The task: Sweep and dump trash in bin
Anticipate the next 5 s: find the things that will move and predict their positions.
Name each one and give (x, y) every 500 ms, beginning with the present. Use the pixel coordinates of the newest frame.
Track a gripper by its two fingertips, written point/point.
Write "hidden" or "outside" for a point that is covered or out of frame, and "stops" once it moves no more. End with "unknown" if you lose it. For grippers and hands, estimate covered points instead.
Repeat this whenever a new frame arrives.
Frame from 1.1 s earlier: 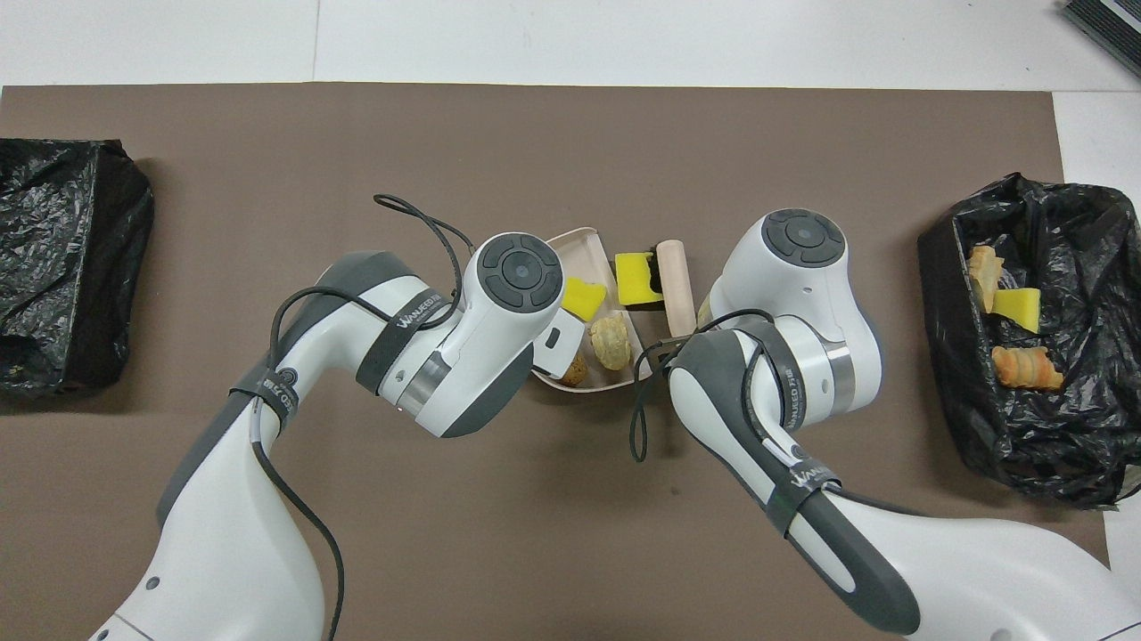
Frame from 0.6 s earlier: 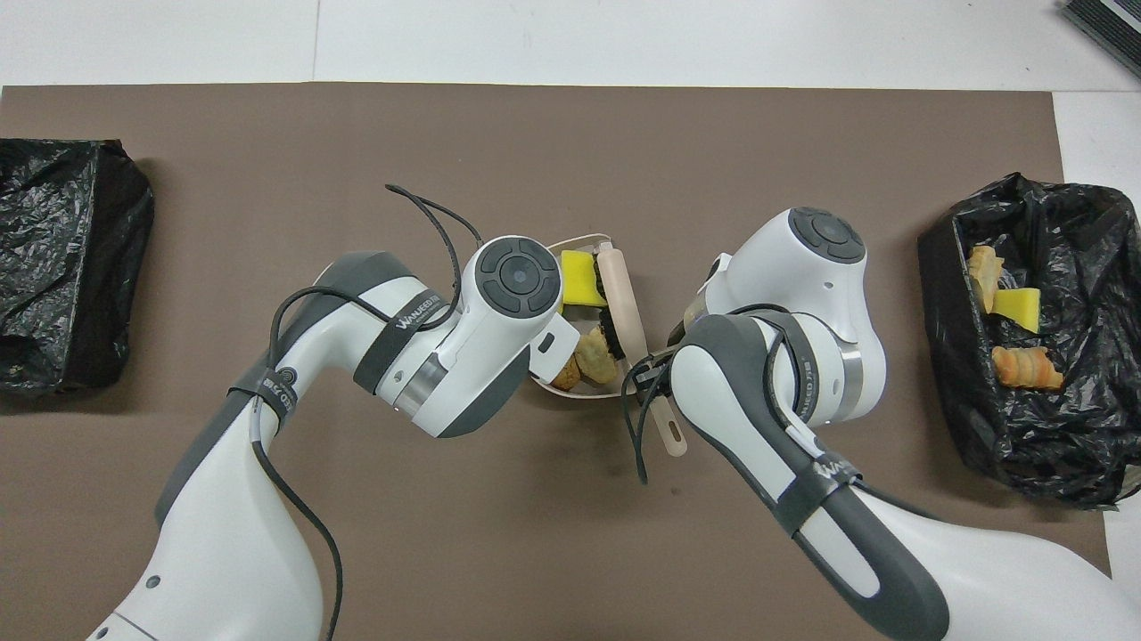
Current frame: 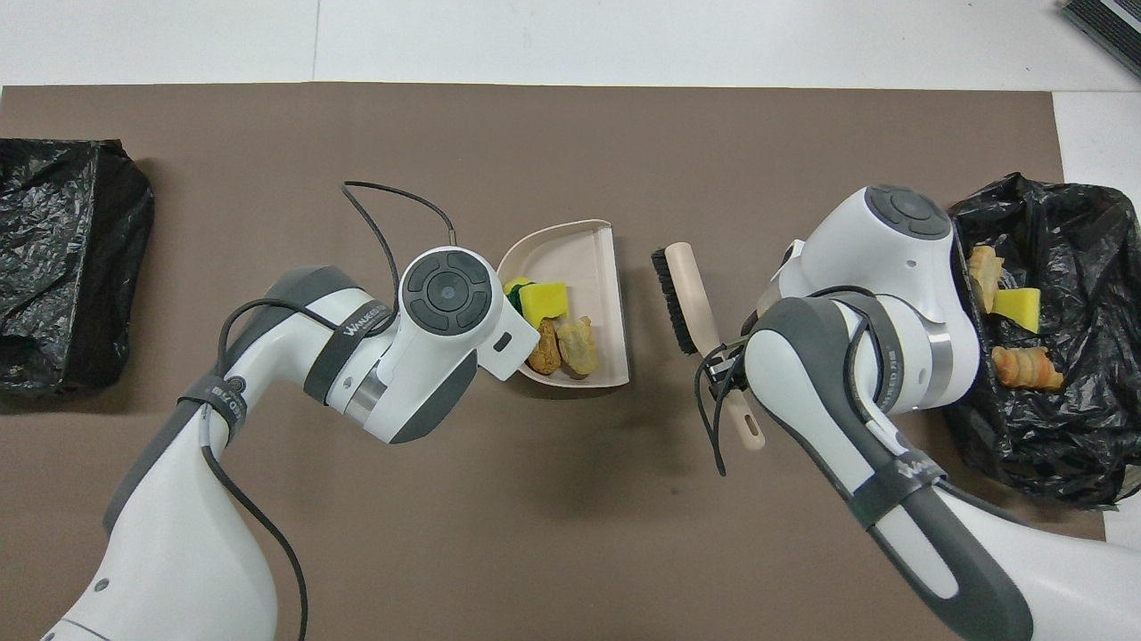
beige dustpan: (551, 310) (505, 293) (394, 265) (225, 247) hidden hidden hidden hidden hidden (111, 231) (205, 234)
beige hand brush: (706, 342) (776, 331) (744, 345) (650, 393) (588, 470) (555, 526) stops
yellow-green sponge: (544, 301) (498, 284) (382, 261) (211, 248) hidden hidden hidden (46, 258) (46, 258) (46, 258) hidden
yellow-green sponge: (519, 296) (470, 282) (349, 271) (172, 267) hidden hidden hidden (50, 208) (56, 206) hidden hidden
pale yellow pastry piece: (578, 345) (539, 330) (437, 301) (268, 286) hidden hidden hidden (20, 303) stops
brown nugget: (544, 349) (496, 332) (391, 310) (226, 301) hidden hidden hidden hidden hidden hidden hidden
robot's left gripper: (464, 323)/(462, 302) (390, 299)/(389, 276) (219, 300)/(212, 276) outside outside outside outside outside outside outside (143, 259)/(140, 235)
robot's right gripper: (737, 384)/(721, 389) (815, 380)/(797, 383) (716, 421)/(696, 423) (596, 517)/(574, 517) (567, 566)/(547, 568) (572, 571)/(538, 574) (626, 487)/(549, 491) (736, 392)/(658, 399) (891, 317)/(813, 328) (1060, 286)/(973, 291) (1121, 295)/(1021, 290)

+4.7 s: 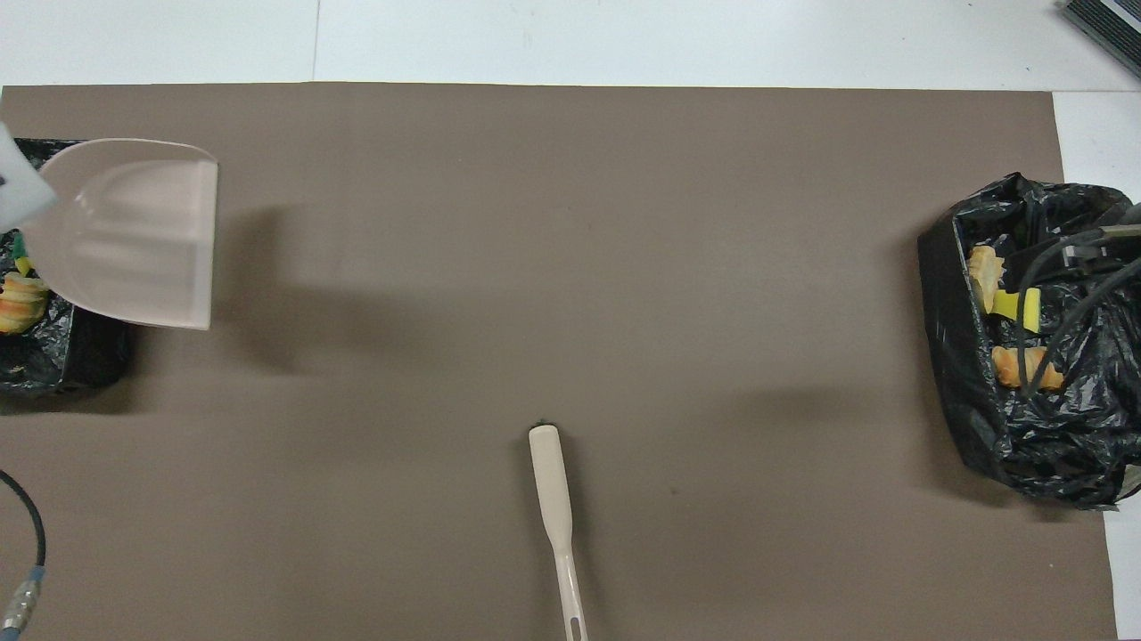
beige dustpan: (111, 231) (287, 237) (419, 237) (458, 242) (514, 278) (553, 273) stops
robot's left gripper: (25, 235)/(27, 209) (228, 273)/(219, 250) (369, 310)/(351, 294) (493, 346)/(470, 341) (559, 341)/(537, 341) (569, 326)/(543, 327) (543, 284)/(475, 283) (349, 251)/(274, 247) (170, 273)/(83, 258) (106, 314)/(8, 292) (90, 302)/outside
robot's right gripper: (1119, 274)/(1025, 276) (1134, 318)/(1031, 311) (1116, 342)/(1012, 331) (1111, 339)/(1012, 326) (1095, 313)/(999, 301) stops

